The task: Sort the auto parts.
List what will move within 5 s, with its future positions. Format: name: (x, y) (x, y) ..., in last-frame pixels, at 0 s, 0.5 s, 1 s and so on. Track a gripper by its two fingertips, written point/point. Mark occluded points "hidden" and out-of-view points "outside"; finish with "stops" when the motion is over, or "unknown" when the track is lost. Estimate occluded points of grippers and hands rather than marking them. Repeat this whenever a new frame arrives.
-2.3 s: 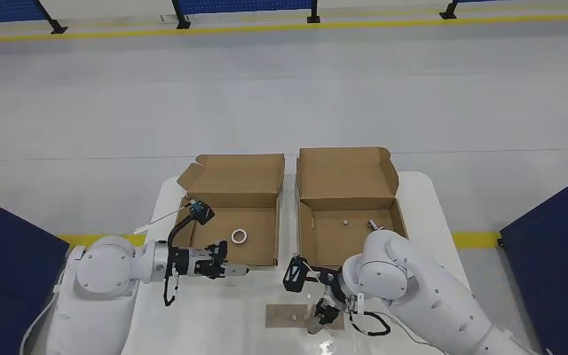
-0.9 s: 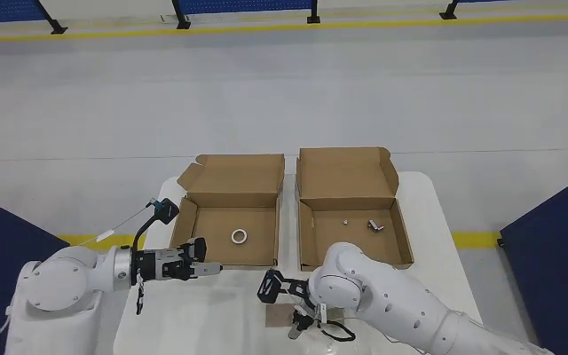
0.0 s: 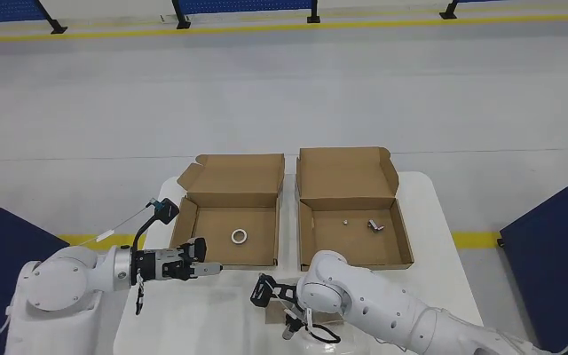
right gripper: (285, 338)/(292, 310) (284, 339)/(291, 309) (281, 337)/(289, 309) (288, 327)/(293, 312) (294, 319)/(295, 314) (293, 318)/(295, 312) (293, 316)/(295, 311) (298, 315)/(299, 310) (304, 314)/(303, 309) (308, 311)/(307, 309) (311, 307)/(310, 307)

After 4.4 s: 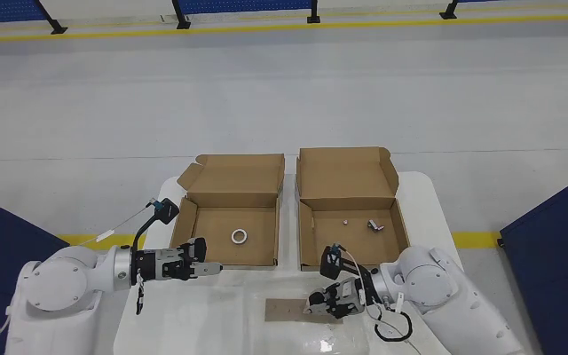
small metal nut: (305, 312) (308, 308) (311, 304) (321, 304) (347, 306) (378, 308) (405, 308) (376, 318) (381, 323) (406, 309) (398, 293)
right gripper: (307, 312)/(306, 309) (310, 308)/(309, 307) (314, 303)/(313, 306) (324, 302)/(322, 305) (352, 304)/(348, 305) (382, 306)/(376, 306) (410, 307)/(401, 307) (381, 315)/(373, 314) (387, 320)/(378, 319) (411, 307)/(402, 308) (403, 291)/(393, 293)

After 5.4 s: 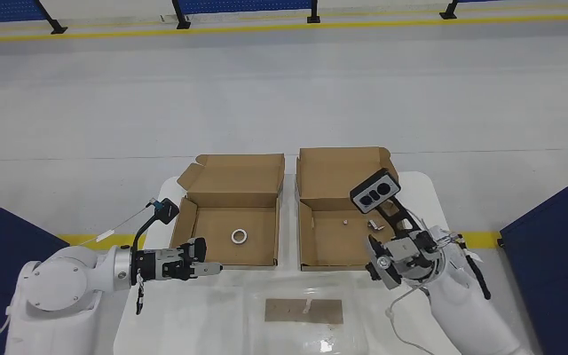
small metal nut: (383, 263) (406, 258) (383, 264) (410, 264) (385, 244) (359, 224) (339, 206) (340, 200) (342, 194) (343, 189) hidden
right gripper: (388, 260)/(379, 264) (410, 256)/(401, 260) (388, 262)/(379, 266) (414, 261)/(406, 265) (388, 241)/(383, 246) (362, 222)/(360, 226) (342, 205)/(342, 209) (343, 198)/(343, 203) (344, 192)/(344, 196) (344, 188)/(345, 192) (345, 194)/(346, 199)

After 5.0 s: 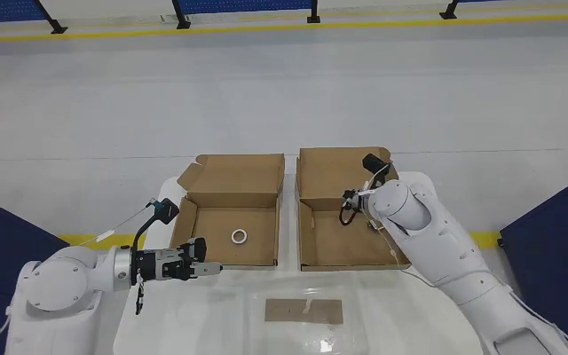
right gripper: (345, 194)/(346, 199) (343, 201)/(343, 205) (340, 211)/(341, 216) (339, 218)/(340, 223) (337, 224)/(338, 228) (337, 227)/(337, 231) (336, 226)/(336, 234) (337, 224)/(338, 236) (340, 226)/(342, 236) (343, 229)/(346, 235) (352, 233)/(356, 237)

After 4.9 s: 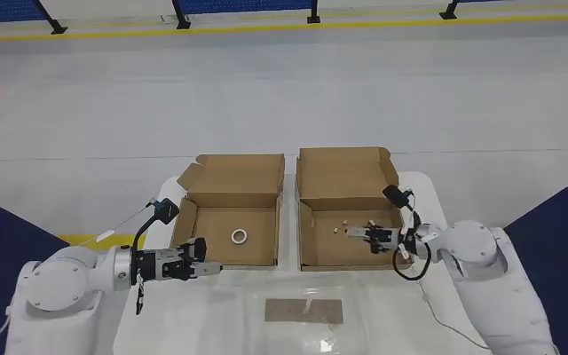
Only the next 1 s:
right gripper: (346, 231)/(350, 235) (368, 247)/(371, 250) (372, 250)/(375, 253)

